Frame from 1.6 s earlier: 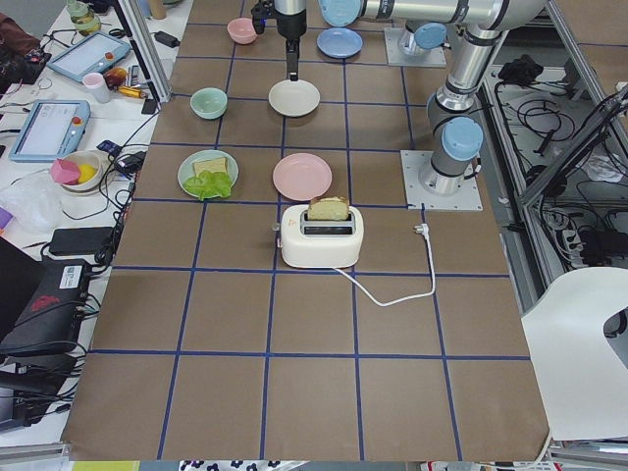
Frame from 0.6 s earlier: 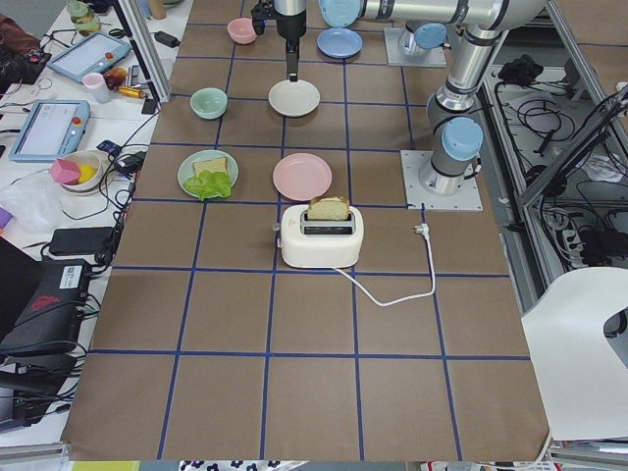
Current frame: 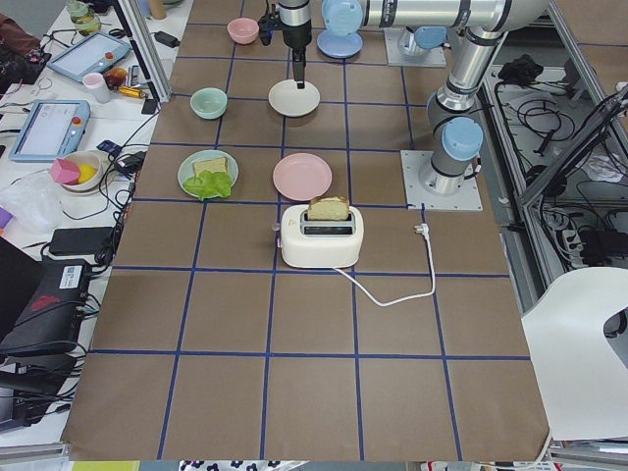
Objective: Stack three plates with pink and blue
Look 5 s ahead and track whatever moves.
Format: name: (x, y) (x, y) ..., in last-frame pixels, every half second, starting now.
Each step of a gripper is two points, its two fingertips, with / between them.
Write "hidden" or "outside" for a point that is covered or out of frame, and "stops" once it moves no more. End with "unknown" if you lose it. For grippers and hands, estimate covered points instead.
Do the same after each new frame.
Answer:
pink plate: (302, 177) (302, 177) (302, 177) (302, 177) (302, 177) (302, 177) (302, 177) (302, 177) (294, 172) (287, 153) (287, 127)
blue plate: (339, 42) (339, 42) (339, 42) (339, 42) (339, 42) (339, 42) (339, 42) (331, 41) (317, 41) (304, 50) (295, 60)
robot's left gripper: (301, 89)/(302, 68) (303, 103)/(307, 84) (297, 127)/(304, 109) (299, 142)/(307, 127) (301, 150)/(310, 136) (306, 158)/(314, 145) (308, 162)/(316, 151) (309, 161)/(312, 157) (305, 159)/(306, 158) (299, 135)/(299, 135) (306, 114)/(306, 114)
robot's right gripper: outside outside (311, 4)/outside (320, 21)/(314, 10) (329, 27)/(320, 17) (334, 35)/(325, 25) (332, 39)/(327, 33) (325, 32)/(324, 31) (311, 26)/(311, 26) (302, 41)/(302, 41) (297, 52)/(297, 52)

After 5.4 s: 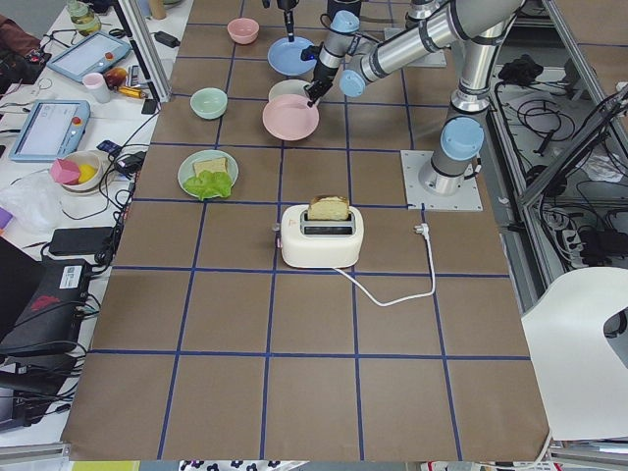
pink plate: (290, 117) (297, 108) (303, 98) (305, 93) (303, 92) (301, 91) (300, 90) (297, 90) (295, 92) stops
robot's left gripper: (311, 106)/(312, 106) (321, 96)/(322, 96) (328, 91)/(329, 91) (326, 85)/(327, 85) (325, 88)/(326, 88) (324, 88)/(325, 88) (323, 87)/(324, 87) (321, 89)/(322, 89) (318, 89)/(320, 90) (309, 80)/(326, 81) (308, 65)/(328, 68)

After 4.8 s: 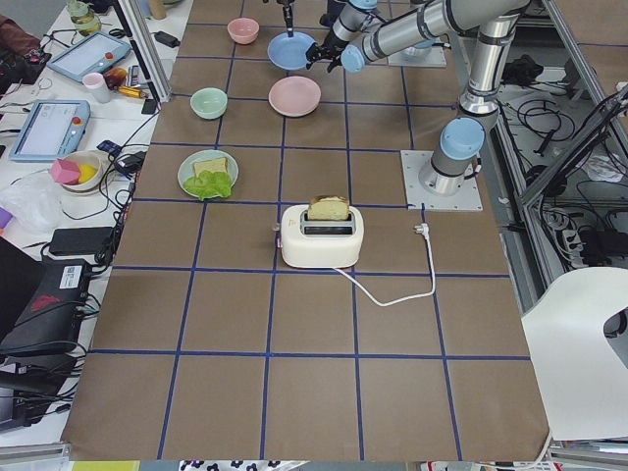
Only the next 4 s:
blue plate: (291, 51) (294, 60) (295, 70) (296, 83) (296, 93) stops
robot's left gripper: (308, 70)/(327, 73) (308, 60)/(327, 62) (302, 60)/(322, 60) (295, 68)/(316, 63) (296, 81)/(312, 68) (301, 88)/(310, 71) (310, 93)/(314, 75) (315, 90)/(314, 70) (318, 90)/(315, 70)
robot's right gripper: (292, 39)/(292, 38) (294, 49)/(294, 49) (299, 64)/(299, 63) (301, 76)/(301, 76) (294, 72)/(295, 66) (286, 27)/(287, 15) outside outside outside

